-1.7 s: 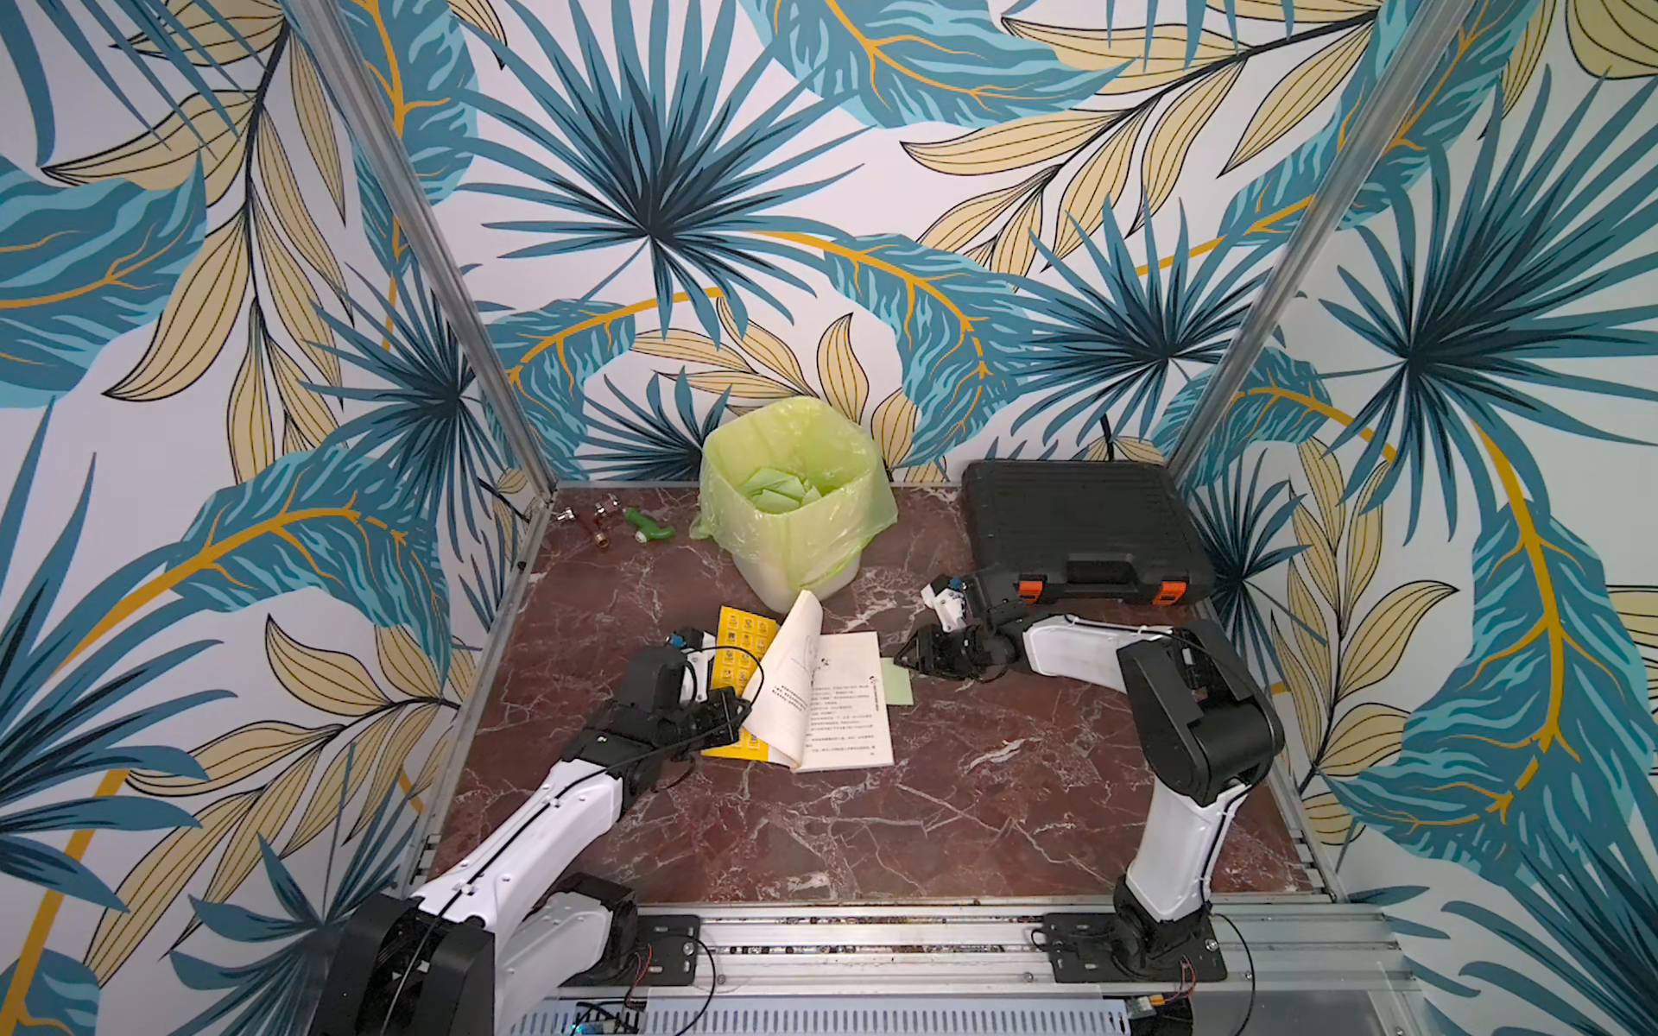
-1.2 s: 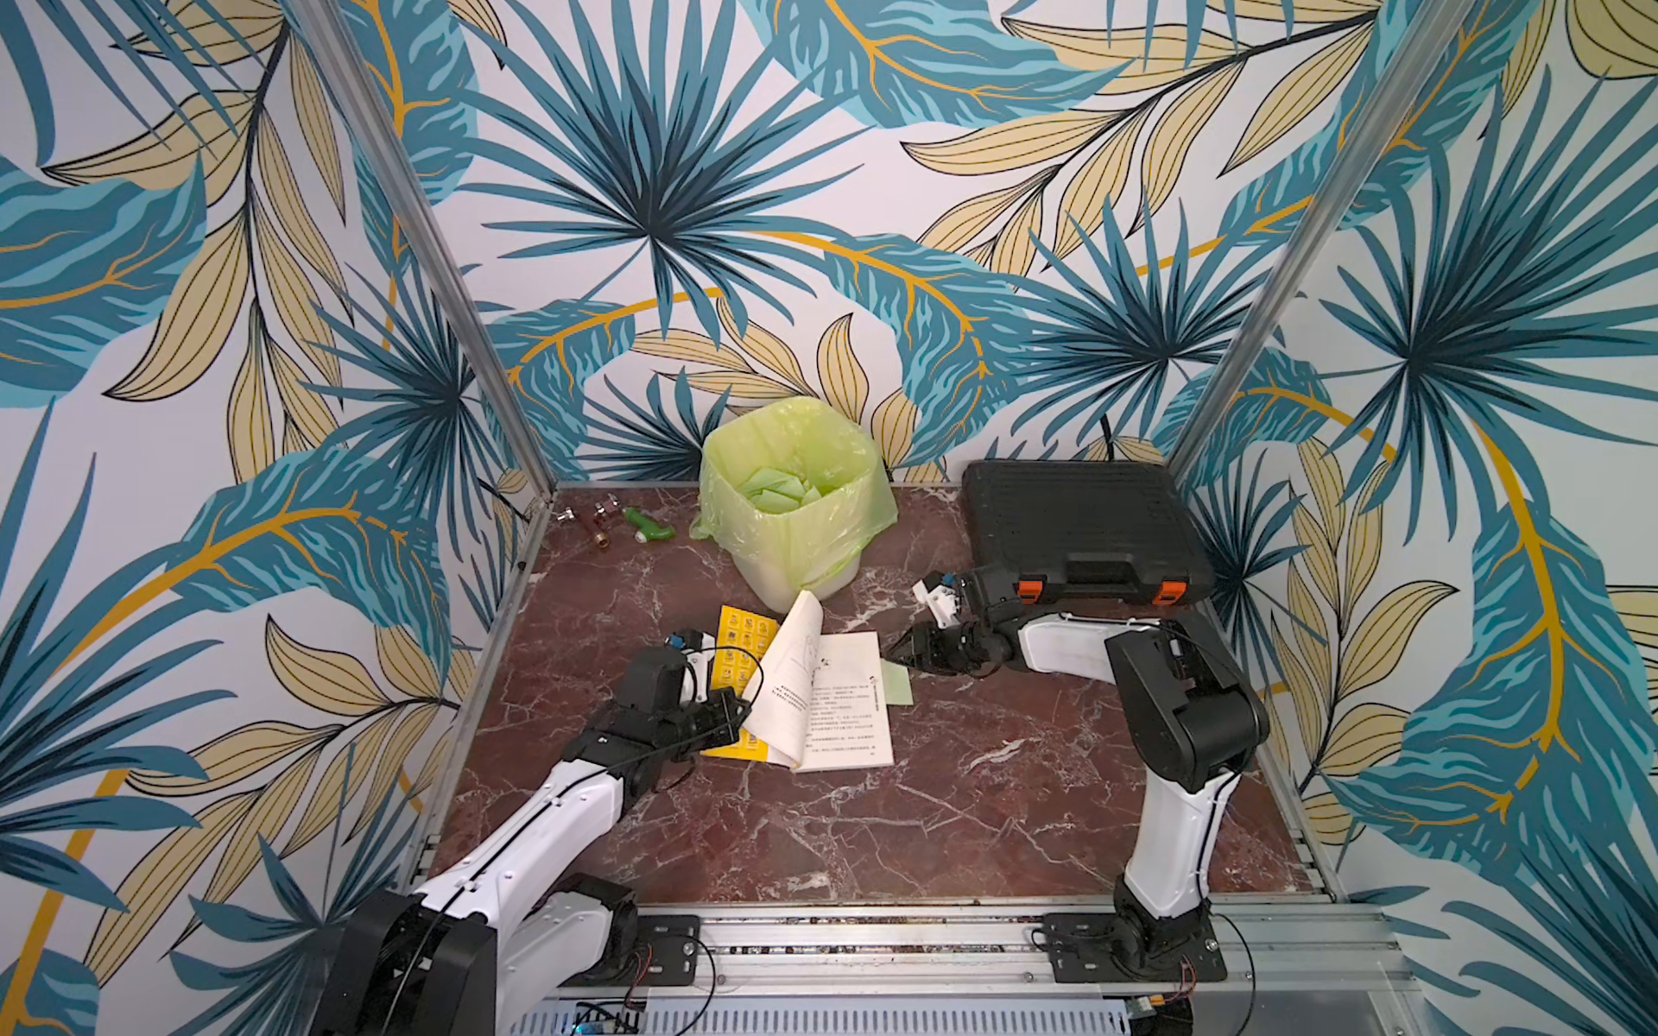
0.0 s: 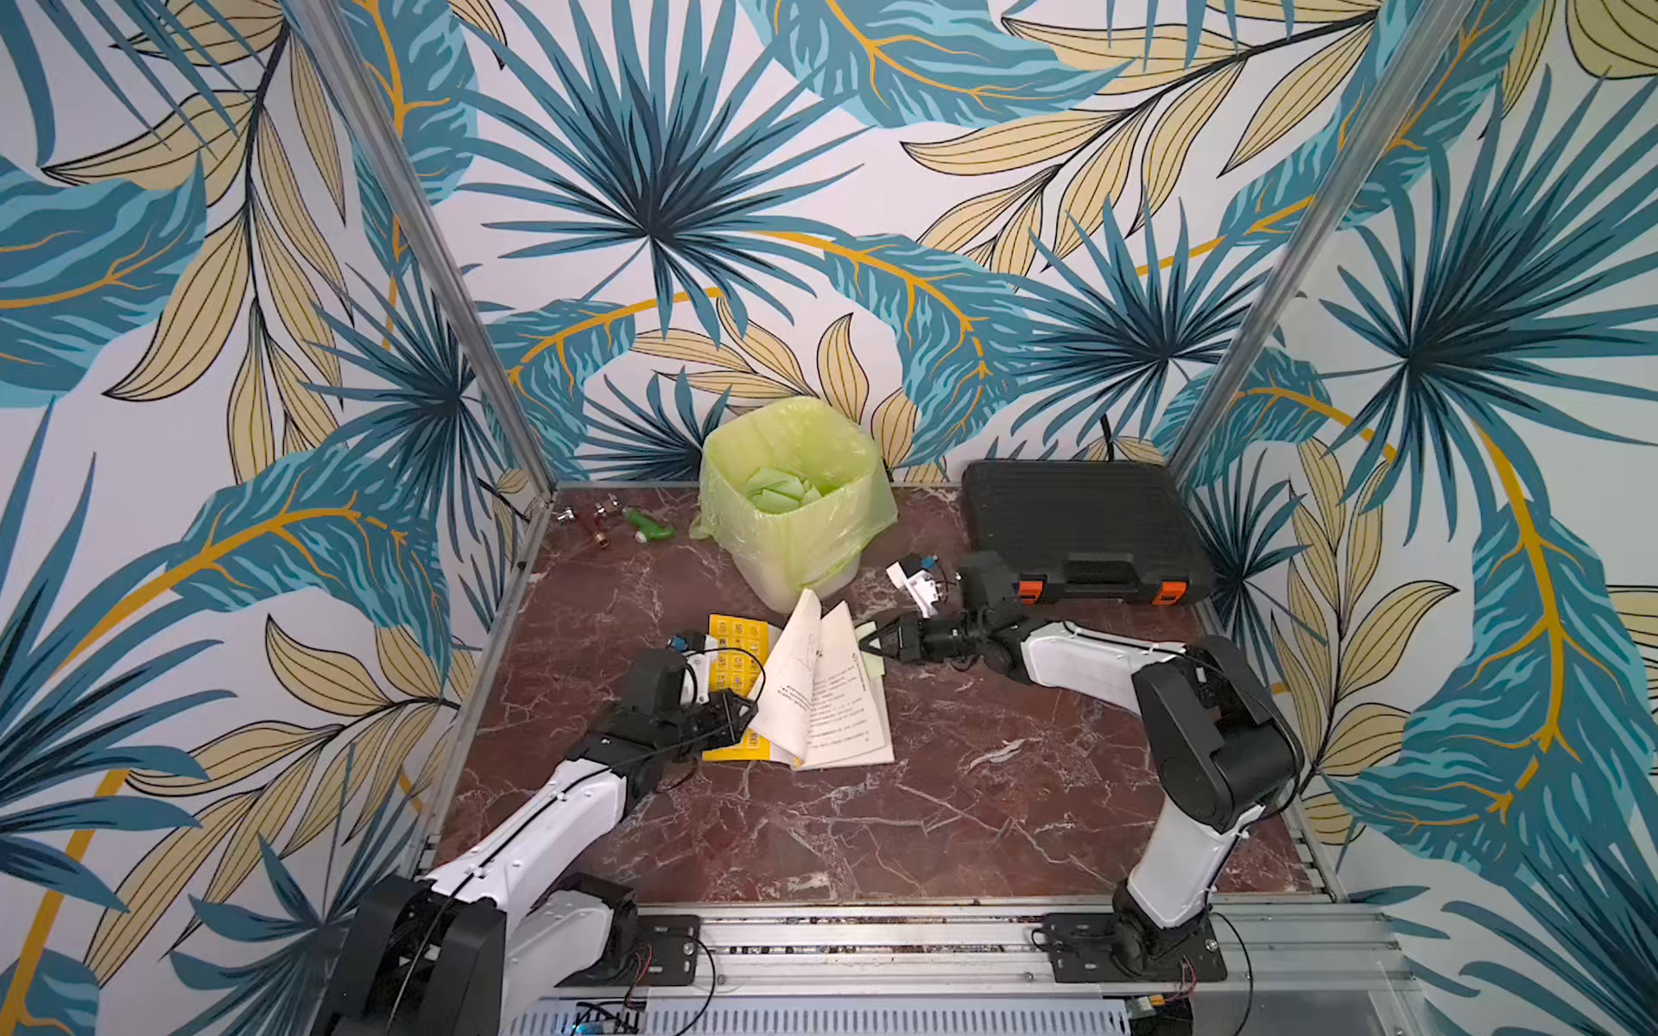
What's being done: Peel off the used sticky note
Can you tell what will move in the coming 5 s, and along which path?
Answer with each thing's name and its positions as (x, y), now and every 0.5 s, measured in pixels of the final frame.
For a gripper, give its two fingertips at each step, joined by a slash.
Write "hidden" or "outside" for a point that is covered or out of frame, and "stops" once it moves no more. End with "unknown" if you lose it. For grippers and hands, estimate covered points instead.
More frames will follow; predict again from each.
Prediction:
yellow book: (798, 694) (780, 712) (774, 718) (785, 707) (797, 695) (809, 683) (794, 674) (799, 676) stops
green sticky note: (868, 668) (837, 675) (824, 670) (837, 647) (812, 645) (787, 643) (767, 647) (767, 659) (774, 663) (794, 664) (815, 665)
robot's left gripper: (747, 709)/(755, 707) (741, 708)/(769, 704) (743, 694)/(773, 694) (735, 696)/(766, 696) (733, 703)/(764, 700) (717, 712)/(751, 706) (695, 716)/(730, 707) (689, 711)/(724, 701) (719, 702)/(741, 695) (739, 694)/(752, 690) (756, 693)/(768, 690)
robot's right gripper: (864, 643)/(864, 643) (813, 643)/(814, 643) (794, 665)/(794, 664) (840, 652)/(841, 652) (851, 627)/(851, 627) (786, 626)/(787, 627) (749, 630)/(750, 631) (759, 638)/(759, 638) (762, 642)/(762, 642) (763, 644)/(764, 644) (797, 647)/(797, 647)

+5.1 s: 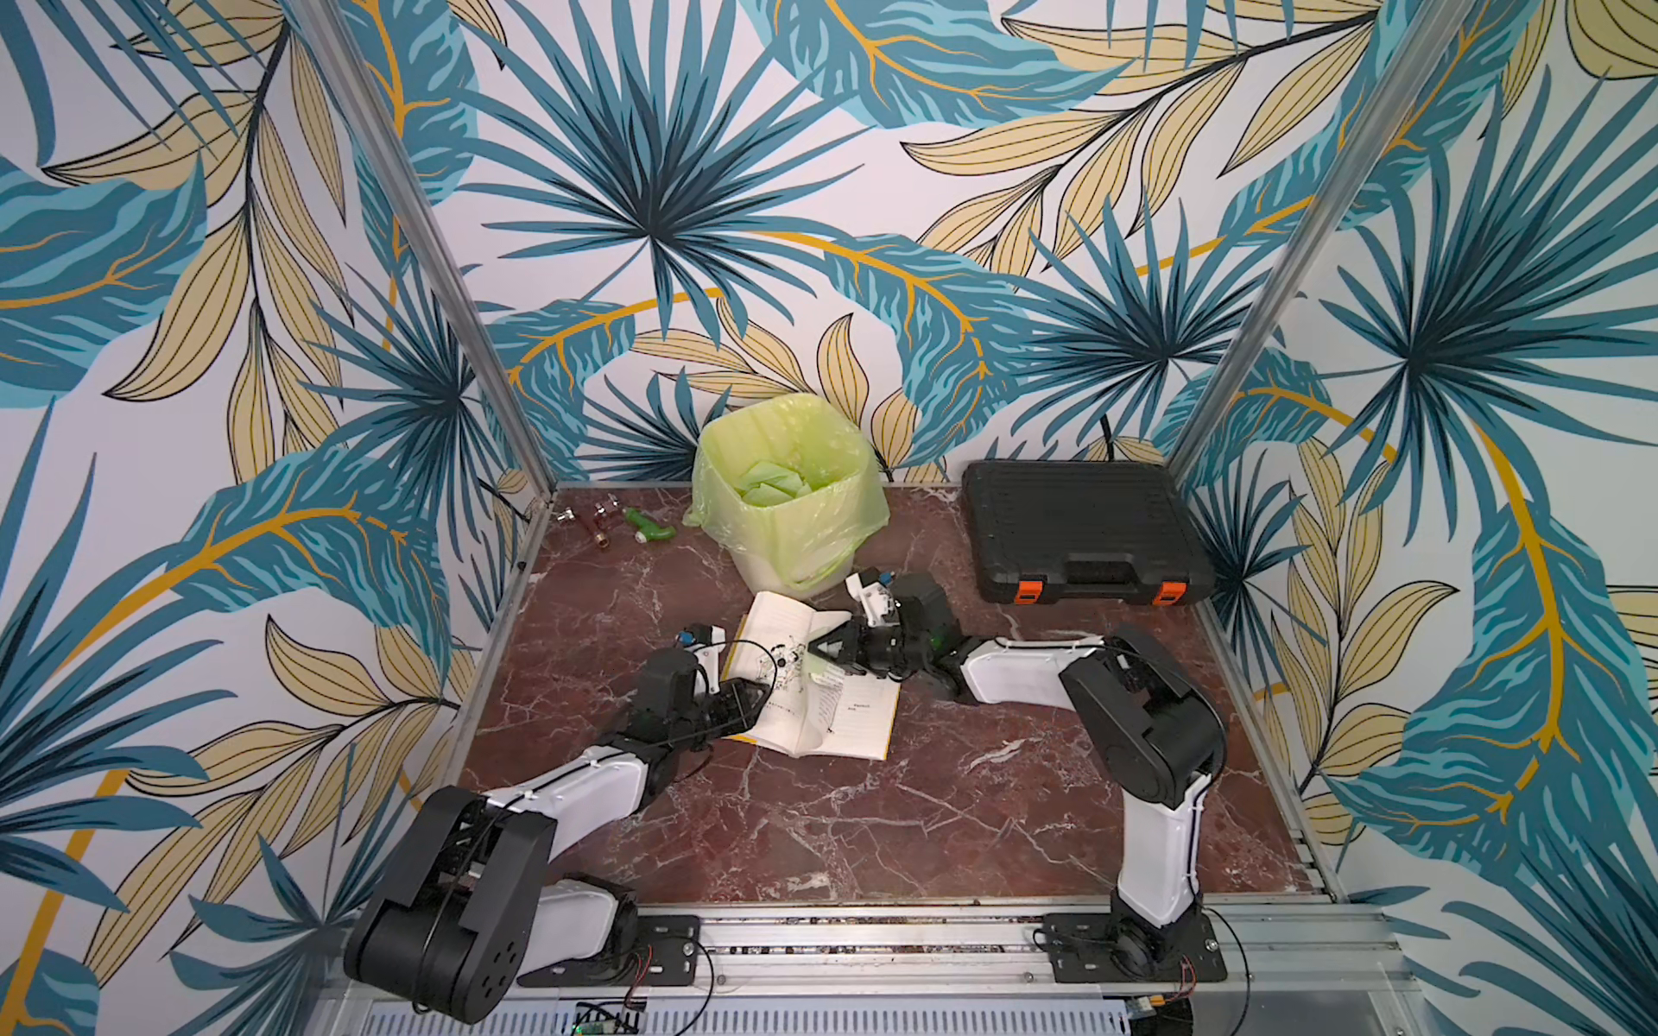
yellow book: (811, 679) (822, 685) (831, 686) (836, 688) (838, 691) (840, 694) (843, 697) stops
green sticky note: (819, 666) (870, 681) (889, 694) (891, 702) (892, 708) (897, 713) (903, 717) (913, 714) (923, 710) (931, 676) (884, 500)
robot's left gripper: (758, 694)/(770, 691) (773, 689)/(787, 687) (802, 686)/(818, 686) (815, 693)/(831, 694) (822, 696)/(838, 696) (824, 698)/(840, 698) (833, 692)/(849, 692) (842, 692)/(858, 693) stops
robot's right gripper: (814, 644)/(815, 645) (870, 655)/(871, 655) (903, 681)/(904, 681) (891, 692)/(892, 692) (866, 708)/(867, 708) (871, 710)/(872, 709) (915, 721)/(916, 720) (911, 722)/(912, 721) (933, 703)/(934, 703) (945, 674)/(946, 674) (903, 491)/(904, 491)

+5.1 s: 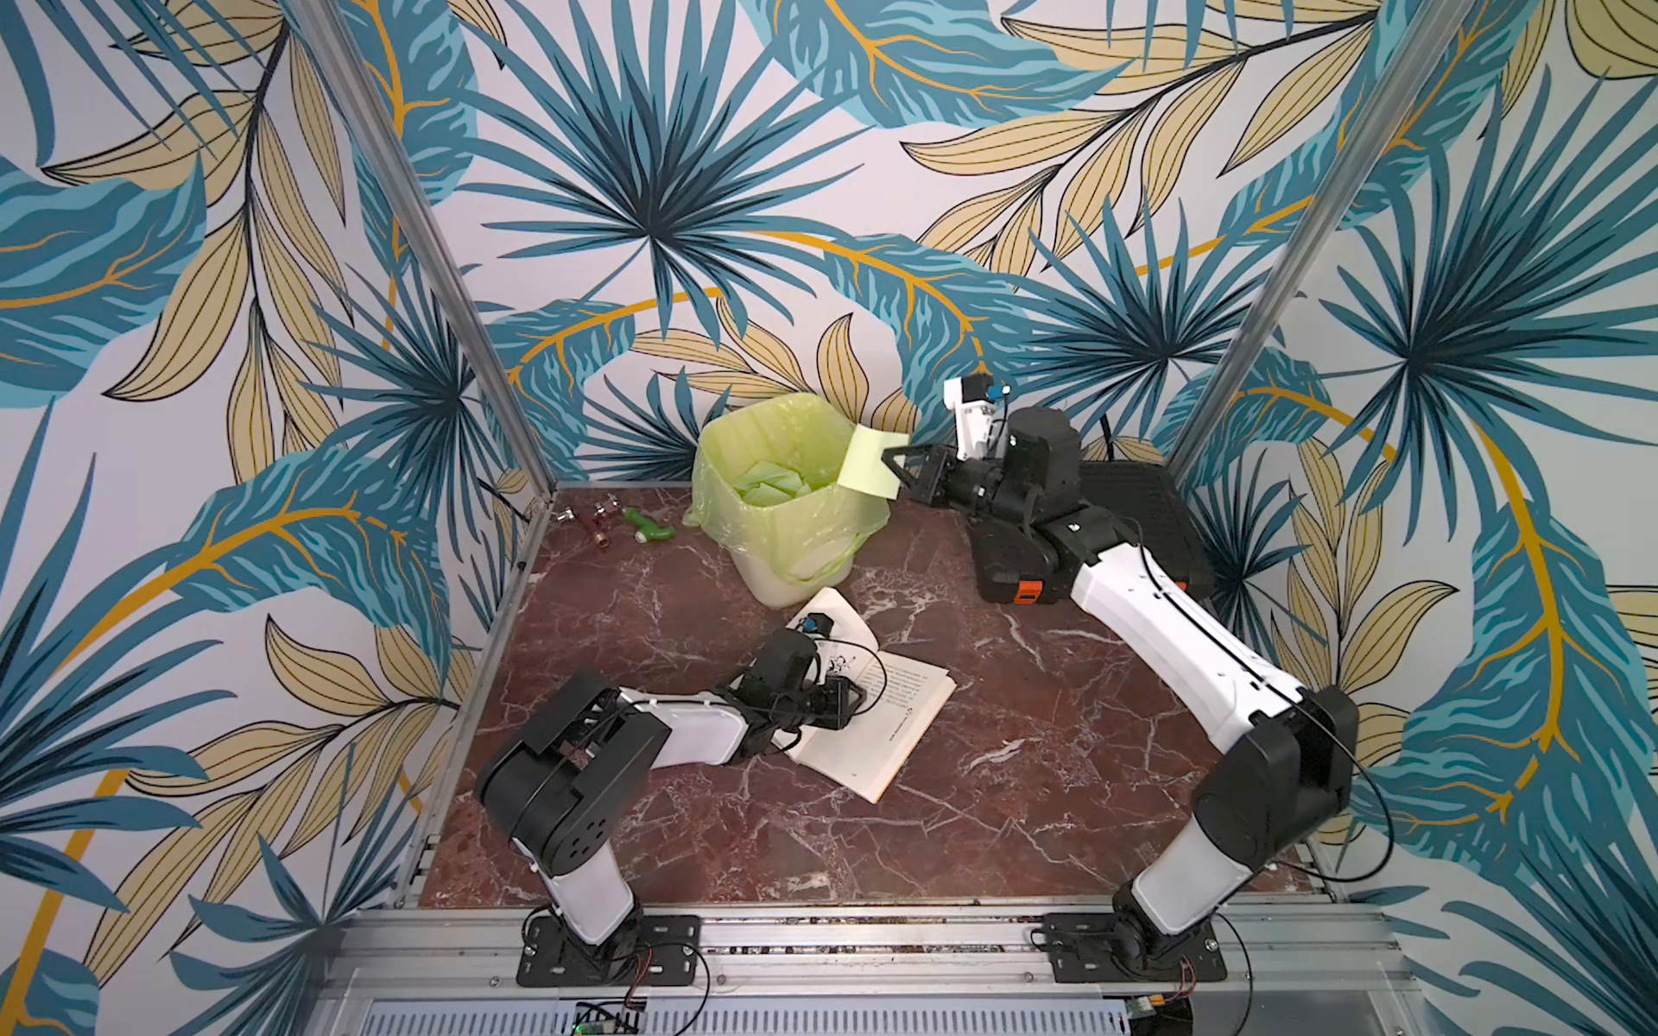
yellow book: (855, 697) (855, 704) (858, 717) (860, 717) (858, 717) (873, 743) (865, 747) stops
green sticky note: (873, 461) (816, 430) (775, 482) stops
robot's left gripper: (850, 696)/(866, 698) (863, 705)/(881, 709) (874, 721)/(892, 727) (877, 741)/(897, 750) (893, 757)/(915, 772) (904, 717)/(931, 739) (861, 678)/(889, 696) (813, 658)/(843, 672) (779, 660)/(809, 670) (752, 653)/(783, 659) (718, 647)/(763, 651)
robot's right gripper: (886, 457)/(887, 457) (830, 421)/(834, 421) (862, 444)/(883, 444) (933, 620)/(956, 625) (946, 731)/(968, 740) (956, 762)/(978, 774) (941, 750)/(960, 762) (926, 723)/(938, 729) (923, 670)/(930, 672) (949, 721)/(954, 723) (936, 736)/(939, 737)

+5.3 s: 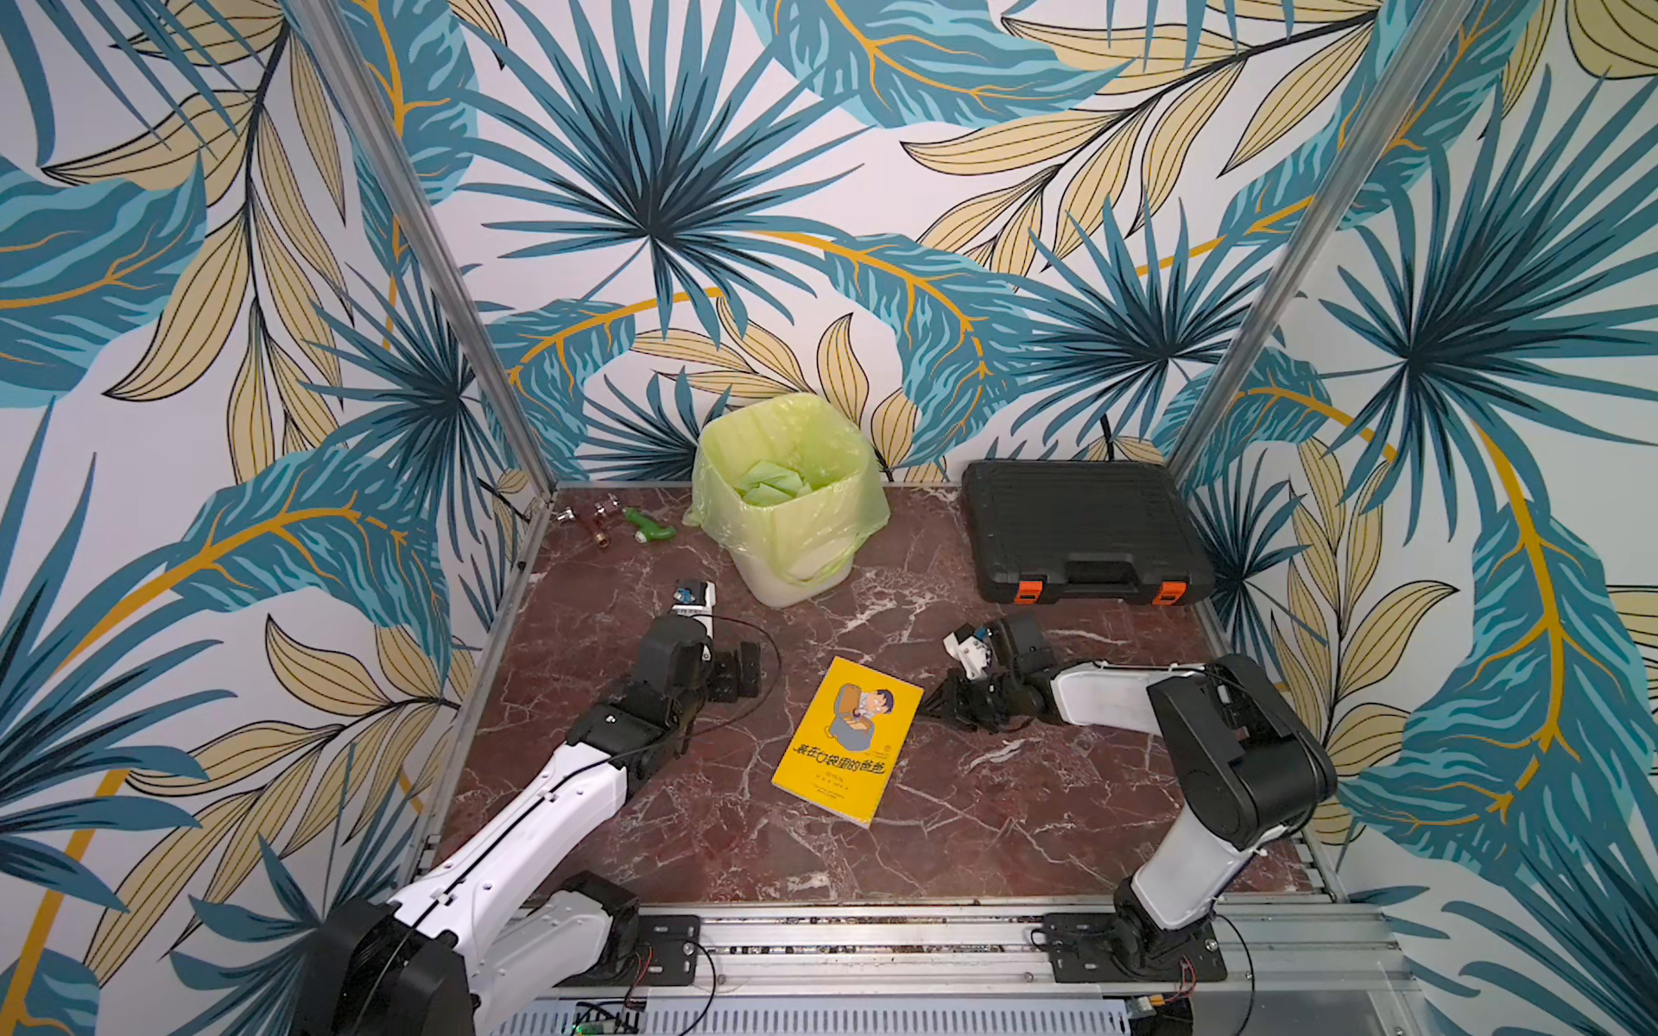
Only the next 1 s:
robot's left gripper: (692, 642)/(758, 644) (644, 631)/(712, 626) (609, 633)/(676, 631)
robot's right gripper: (921, 707)/(924, 708) (905, 660)/(911, 663) (1050, 580)/(1097, 590)

